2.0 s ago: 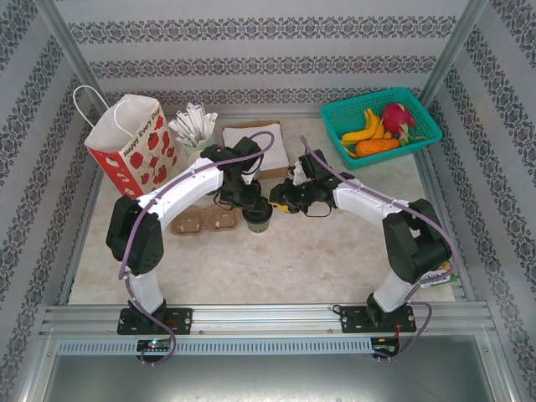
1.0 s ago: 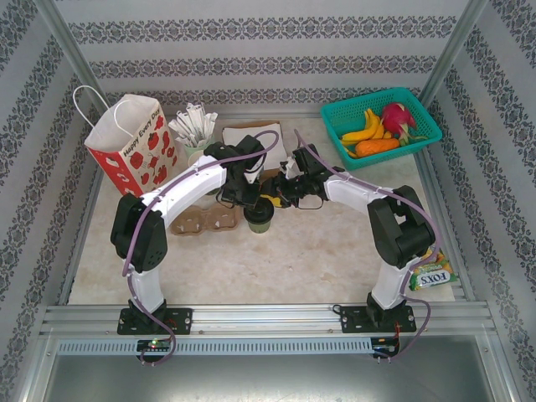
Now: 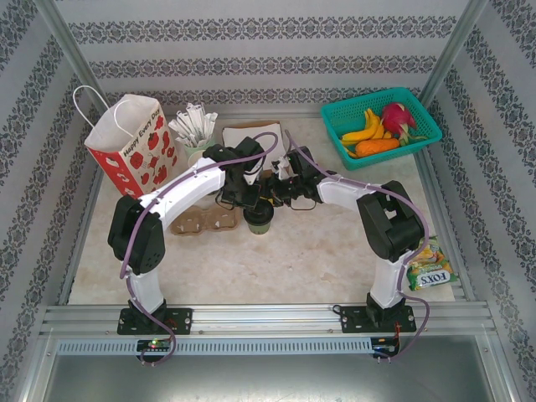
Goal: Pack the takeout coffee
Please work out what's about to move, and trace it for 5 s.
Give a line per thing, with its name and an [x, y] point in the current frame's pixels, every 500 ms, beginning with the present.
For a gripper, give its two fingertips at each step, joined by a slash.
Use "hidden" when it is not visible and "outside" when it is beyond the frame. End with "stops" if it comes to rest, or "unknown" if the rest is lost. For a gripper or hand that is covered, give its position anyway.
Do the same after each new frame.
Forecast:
robot's right gripper: [252, 197]/[258, 201] [261, 195]/[270, 201] [261, 221]/[278, 220] [262, 221]/[277, 217] [262, 218]/[276, 216] [266, 218]/[277, 217] [266, 212]/[279, 213] [266, 202]/[279, 206] stops

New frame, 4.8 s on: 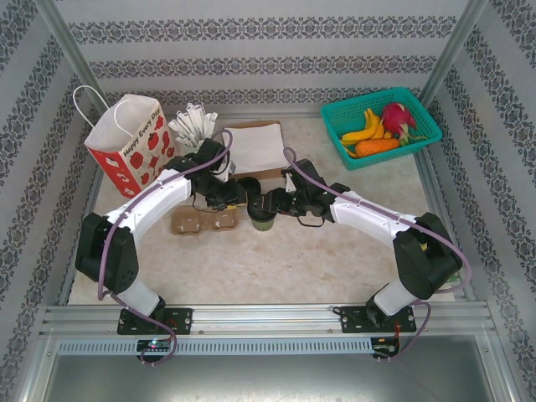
green coffee cup with black lid: [262, 214] [262, 213] [263, 212] [263, 212] [263, 213] [264, 213] [266, 212] [266, 212] [277, 207] [291, 197] [303, 169]
robot's left gripper: [239, 205]/[245, 203] [246, 210]/[250, 208] [250, 208]/[251, 207] [232, 204]/[244, 200] [221, 207]/[242, 201] [216, 211]/[244, 204] [214, 212]/[243, 206] [214, 213]/[243, 206] [216, 213]/[245, 206] [208, 193]/[237, 185] [178, 202]/[207, 191]
robot's right gripper: [265, 205]/[277, 207] [266, 205]/[277, 207] [267, 204]/[278, 206] [266, 204]/[278, 206] [264, 204]/[283, 207] [255, 203]/[281, 205] [254, 211]/[280, 212] [254, 210]/[279, 211] [257, 209]/[278, 209] [284, 194]/[304, 198] [297, 161]/[316, 168]

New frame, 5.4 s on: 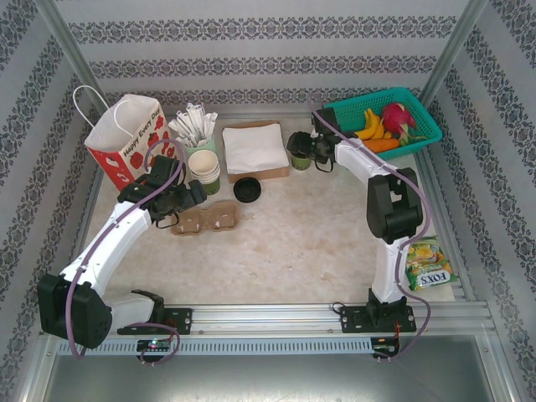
brown cardboard cup carrier: [205, 219] [205, 219] [205, 219] [210, 218] [233, 215] [262, 213] [296, 216] stops
robot's left gripper: [169, 208]/[198, 195] [165, 217]/[193, 203] [163, 225]/[190, 210] [167, 220]/[193, 208] [188, 224]/[215, 219] [233, 220]/[259, 224] [262, 219]/[286, 228] [224, 196]/[254, 197] [218, 198]/[249, 196] [219, 197]/[250, 195] [215, 194]/[246, 192]
robot's right gripper: [293, 147]/[311, 154] [288, 139]/[309, 148] [289, 139]/[313, 148] [298, 140]/[323, 150] [287, 170]/[314, 174] [289, 187]/[316, 190] [296, 195]/[319, 202] [292, 214]/[307, 217] [291, 217]/[301, 218] [293, 218]/[299, 219] [298, 216]/[299, 216]

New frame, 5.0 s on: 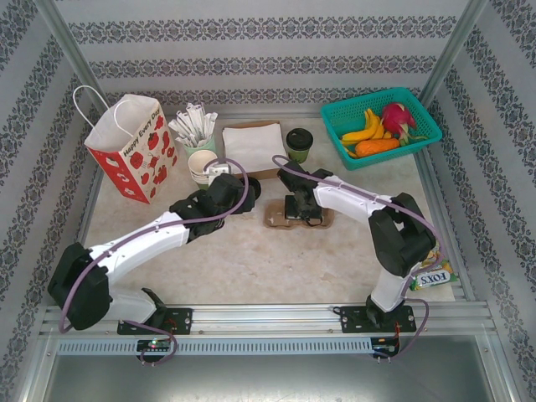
brown cardboard cup carrier: [299, 214] [300, 209] [298, 205] [298, 204] [300, 204] [304, 202] [307, 199] [309, 192] [308, 187] [310, 185] [312, 184]
red and white paper bag: [134, 148] [134, 148] [134, 148] [134, 148] [134, 150] [134, 161] [135, 171] [154, 189] [173, 202] [206, 209] [240, 216]
robot's left gripper: [215, 194]/[246, 192] [178, 180]/[209, 169] [117, 161]/[145, 137] [97, 171]/[114, 140] [102, 166]/[112, 144] [109, 157]/[111, 153] [101, 168]/[101, 168] [116, 181]/[116, 180] [137, 185]/[138, 185] [181, 193]/[181, 193] [211, 202]/[224, 196]
robot's right gripper: [298, 216]/[299, 216] [300, 211]/[300, 211] [296, 205]/[297, 205] [296, 203]/[297, 203] [299, 203]/[300, 203] [302, 203]/[303, 203] [308, 200]/[308, 200] [309, 191]/[309, 191] [309, 188]/[309, 188] [311, 187]/[311, 187] [316, 186]/[316, 186]

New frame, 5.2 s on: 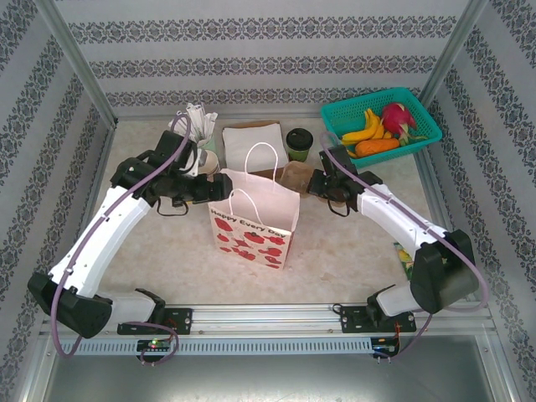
brown cardboard cup carrier: [313, 183] [317, 184] [323, 185] [334, 187] [331, 172] [304, 151] [288, 152] [284, 166] [281, 180] [276, 191] [271, 197]
red and white paper bag: [254, 219] [253, 219] [253, 219] [253, 219] [266, 209] [275, 209] [276, 211] [276, 210] [276, 210] stops
robot's left gripper: [199, 197]/[229, 193] [211, 155]/[234, 179] [246, 156]/[252, 184] [251, 170]/[253, 176] [248, 173]/[248, 173] [252, 176]/[252, 177] [254, 177]/[254, 177] [253, 176]/[254, 176] [252, 174]/[252, 174] [254, 170]/[254, 170] [255, 168]/[256, 168]
robot's right gripper: [316, 185]/[317, 185] [319, 186]/[319, 186] [325, 186]/[326, 186] [336, 190]/[336, 191] [344, 174]/[344, 175] [307, 147]/[307, 147] [283, 154]/[283, 155] [281, 167]/[281, 167] [284, 184]/[284, 184] [282, 198]/[283, 198] [278, 198]/[279, 198]

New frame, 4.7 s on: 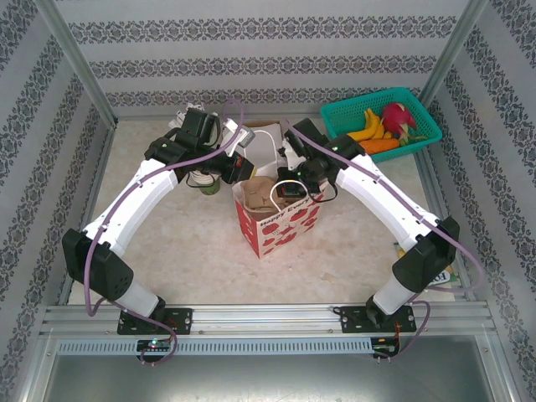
brown cardboard cup carrier: [274, 195] [270, 199] [269, 200] [268, 202] [267, 204] [267, 208] [267, 208] hidden hidden [265, 212] [261, 212]
red and white paper bag: [278, 207] [276, 205] [275, 205] [273, 204] [272, 204] [272, 208] [272, 208] [272, 208] [271, 209] [268, 208] [264, 207]
robot's left gripper: [255, 171]/[255, 171] [257, 169]/[257, 169] [257, 169]/[257, 170] [252, 164]/[252, 164] [250, 161]/[252, 162] [239, 165]/[250, 182] [276, 195]/[279, 205] [287, 210]/[287, 215] [286, 204]/[286, 207] [240, 151]/[256, 171] [231, 142]/[245, 147]
robot's right gripper: [280, 195]/[281, 195] [277, 195]/[278, 195] [271, 200]/[272, 200] [274, 205]/[275, 204] [274, 206]/[275, 206] [274, 209]/[274, 209] [273, 207]/[274, 207] [272, 208]/[273, 208] [272, 216]/[273, 216] [270, 217]/[271, 217] [265, 216]/[265, 215]

